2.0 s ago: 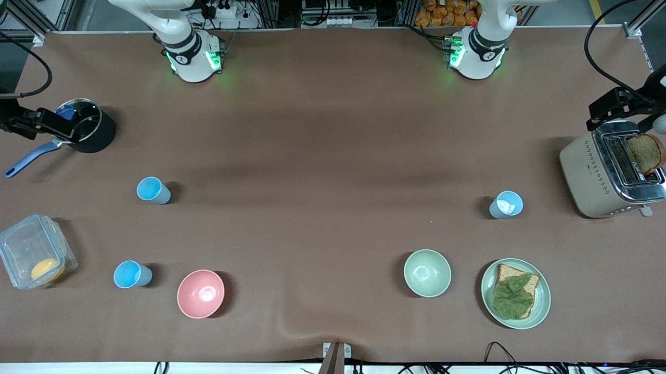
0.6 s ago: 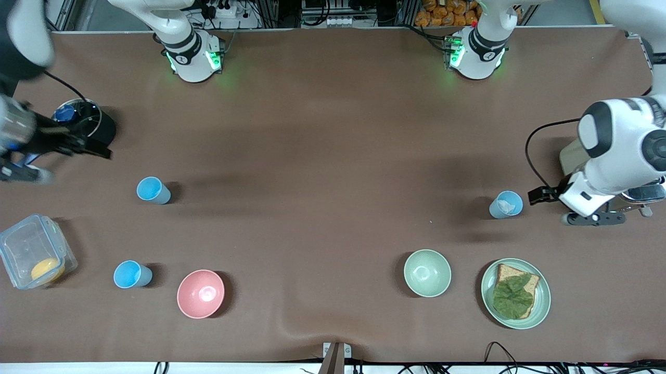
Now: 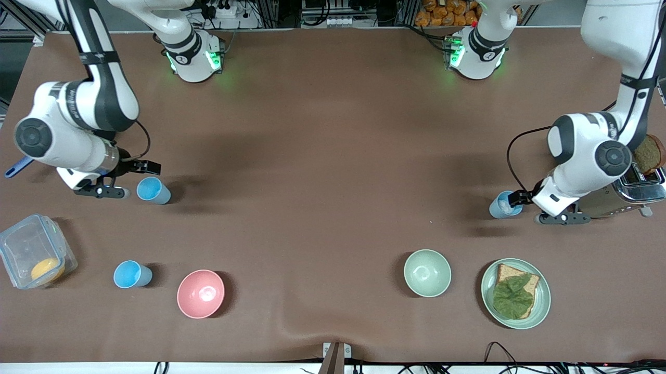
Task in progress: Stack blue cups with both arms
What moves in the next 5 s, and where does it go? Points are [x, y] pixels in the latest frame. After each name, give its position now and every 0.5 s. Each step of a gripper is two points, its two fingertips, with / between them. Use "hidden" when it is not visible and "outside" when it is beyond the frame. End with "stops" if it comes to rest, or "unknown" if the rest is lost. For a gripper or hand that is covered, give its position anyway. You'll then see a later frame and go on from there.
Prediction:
pale blue cup with white inside: [506, 205] [501, 204] [454, 196] [408, 188] [374, 179] [340, 169] hidden [329, 166] stops
bright blue cup: [153, 190] [153, 190] [153, 190] [153, 190] [153, 190] [153, 190] [153, 190] [153, 190] [154, 187] [168, 176] [217, 162]
robot's left gripper: [512, 205]/[541, 205] [512, 208]/[519, 208] [503, 215]/[504, 215] [411, 186]/[412, 186] [349, 161]/[350, 161] [333, 164]/[338, 163] [325, 176]/[350, 169] [402, 190]/[439, 182] [519, 174]/[561, 170] [545, 141]/[592, 138] [549, 140]/[595, 136]
robot's right gripper: [128, 169]/[158, 172] [122, 171]/[152, 172] [121, 176]/[149, 176] [127, 178]/[155, 177] [128, 180]/[156, 178] [127, 183]/[155, 181] [122, 186]/[150, 185] [127, 190]/[153, 189] [143, 187]/[148, 187] [140, 181]/[142, 181] [203, 166]/[205, 166]

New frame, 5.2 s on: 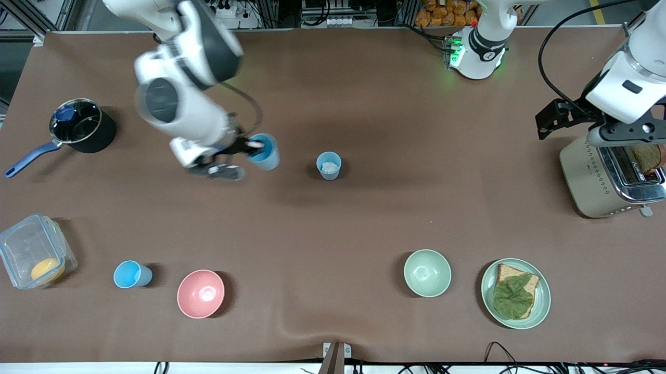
bright blue cup: [263, 152] [322, 141] [328, 145] [331, 149] [332, 152] [332, 153] [331, 153] [329, 157] stops
robot's left gripper: [541, 136]/[588, 134] [537, 134]/[583, 133] [549, 137]/[595, 135] [554, 141]/[599, 139] [553, 142]/[598, 140] [555, 141]/[600, 139] stops
robot's right gripper: [251, 152]/[253, 152] [312, 139]/[314, 140] [320, 143]/[322, 144] [320, 148]/[321, 149] [322, 149]/[324, 150] [322, 150]/[324, 151] [321, 150]/[322, 151] [318, 149]/[323, 150] [295, 142]/[320, 147] [231, 153]/[264, 151] [116, 169]/[155, 167]

